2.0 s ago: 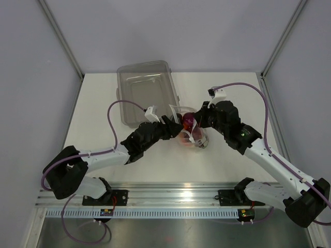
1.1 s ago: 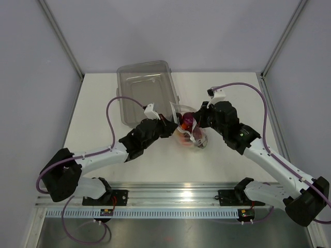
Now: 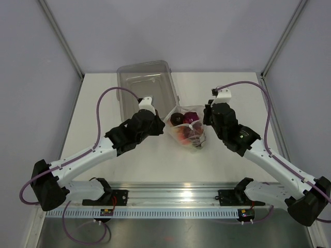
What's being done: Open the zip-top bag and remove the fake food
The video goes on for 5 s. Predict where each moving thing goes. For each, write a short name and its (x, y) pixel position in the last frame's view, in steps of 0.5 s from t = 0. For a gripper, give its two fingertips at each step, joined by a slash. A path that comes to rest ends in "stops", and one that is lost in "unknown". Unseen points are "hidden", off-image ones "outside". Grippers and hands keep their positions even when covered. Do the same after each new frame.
clear polka-dot zip-top bag: (187, 127) (202, 128) (200, 128) (203, 128) (210, 127) (209, 127) (206, 127) (203, 127) (201, 128) stops
purple fake onion: (191, 118) (202, 119) (199, 121) (203, 120) hidden hidden hidden (204, 118) (200, 119) (196, 120) (195, 121)
dark brown round fake fruit: (177, 119) (193, 129) (190, 131) (195, 130) (203, 125) (201, 120) (197, 124) (192, 128) (190, 130) (188, 132) (187, 132)
robot's left gripper: (164, 124)/(164, 124) (162, 121)/(174, 122) (162, 126)/(174, 128) (160, 122)/(172, 124) (163, 123)/(175, 126) (173, 125)/(185, 131) (179, 122)/(190, 128) (182, 122)/(191, 127) (185, 122)/(192, 125) (189, 122)/(197, 126) (190, 124)/(200, 131)
robot's right gripper: (205, 110)/(205, 110) (210, 109)/(210, 109) (209, 109)/(209, 109) (215, 108)/(215, 108) (222, 106)/(222, 106) (216, 111)/(216, 111) (211, 112)/(211, 112) (206, 113)/(206, 113) (200, 115)/(200, 115) (198, 116)/(198, 116) (197, 116)/(197, 116)

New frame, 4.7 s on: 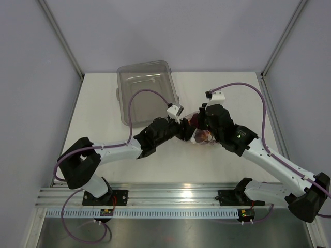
purple fake onion: (195, 120) (195, 121) (195, 121) (195, 124) (195, 127) (194, 126) (194, 127) (194, 127) (194, 126) (196, 127) (197, 127)
dark brown round fake fruit: (188, 132) (187, 132) (185, 132) (184, 133) (183, 134) (182, 134) (179, 136) (179, 136) (181, 134) (183, 134) (185, 135)
robot's left gripper: (189, 124)/(197, 128) (191, 124)/(202, 132) (189, 122)/(199, 127) (188, 125)/(197, 130) (181, 127)/(192, 131) (180, 125)/(192, 129) (182, 124)/(194, 128) (183, 124)/(194, 127) (185, 127)/(190, 128) (183, 123)/(192, 126) (185, 124)/(194, 127)
robot's right gripper: (197, 116)/(197, 116) (198, 116)/(198, 116) (194, 115)/(201, 115) (197, 113)/(214, 116) (206, 113)/(218, 118) (199, 115)/(208, 118) (196, 117)/(200, 118) (195, 119)/(197, 119) (195, 116)/(202, 118) stops

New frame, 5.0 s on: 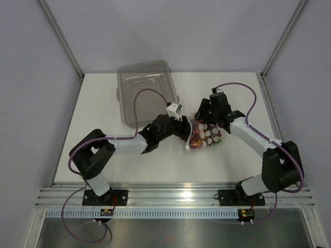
robot's left gripper: (185, 124)/(194, 127) (183, 123)/(195, 127) (180, 131)/(192, 134) (185, 128)/(197, 132) (188, 126)/(200, 131) (184, 125)/(197, 129) (182, 124)/(196, 130) (182, 123)/(196, 129) stops
robot's right gripper: (196, 116)/(204, 119) (195, 117)/(201, 118) (194, 116)/(202, 118) (195, 115)/(202, 117) (194, 116)/(202, 118) (193, 118)/(200, 119) (191, 119)/(197, 120) (190, 120)/(195, 121) (190, 120)/(196, 122) (193, 117)/(203, 120) (196, 119)/(208, 122)

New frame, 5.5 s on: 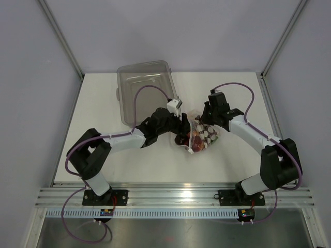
robot's left gripper: (184, 124)/(193, 127) (184, 123)/(193, 126) (181, 120)/(188, 121) (173, 122)/(185, 125) (169, 120)/(182, 122) (173, 120)/(185, 121) (173, 130)/(184, 129) (173, 128)/(185, 126) (179, 126)/(191, 125) (183, 126)/(196, 127) (184, 127)/(195, 128)
robot's right gripper: (201, 120)/(202, 120) (203, 119)/(203, 119) (209, 117)/(209, 117) (209, 117)/(209, 117) (209, 117)/(210, 117) (209, 118)/(209, 118) (208, 118)/(208, 118) (207, 118)/(208, 118) (206, 118)/(206, 118) stops

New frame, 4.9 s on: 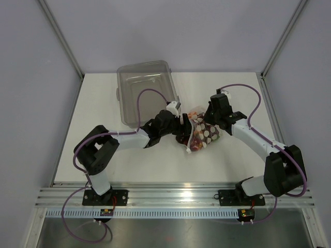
purple fake onion: (190, 126) (188, 125) (178, 120) (164, 108) (157, 101) (156, 103) (160, 110) (164, 112) stops
dark brown round fake fruit: (182, 138) (182, 137) (185, 131) stops
robot's left gripper: (184, 127)/(195, 128) (183, 126)/(194, 128) (173, 122)/(182, 122) (159, 112)/(170, 110) (153, 101)/(165, 98) (152, 104)/(164, 102) (148, 106)/(163, 103) (142, 106)/(157, 101) (158, 123)/(172, 122) (163, 132)/(176, 131) (171, 129)/(184, 128)
robot's right gripper: (204, 118)/(204, 118) (206, 117)/(206, 117) (212, 117)/(212, 117) stops

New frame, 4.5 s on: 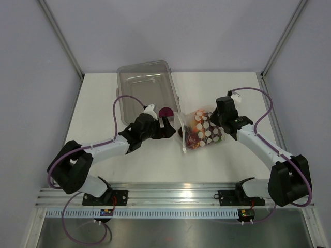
dark brown round fake fruit: (185, 131) (185, 131) (185, 131) (185, 131) (186, 130) (186, 130) (187, 130) (184, 127) (179, 124) (162, 113) (158, 107)
robot's left gripper: (162, 131)/(175, 131) (171, 129)/(183, 128) (175, 130)/(188, 128) (178, 131)/(191, 129) (180, 131)/(193, 128) (182, 131)/(193, 129) (183, 131)/(192, 130) (181, 126)/(190, 125) (173, 125)/(183, 124) (156, 115)/(165, 113) (150, 104)/(159, 100)
robot's right gripper: (212, 117)/(212, 117) (212, 117)/(212, 117) (210, 118)/(210, 118) (208, 119)/(208, 119) (206, 121)/(206, 121) (204, 120)/(204, 120) (204, 120)/(204, 120) (206, 121)/(206, 121) stops

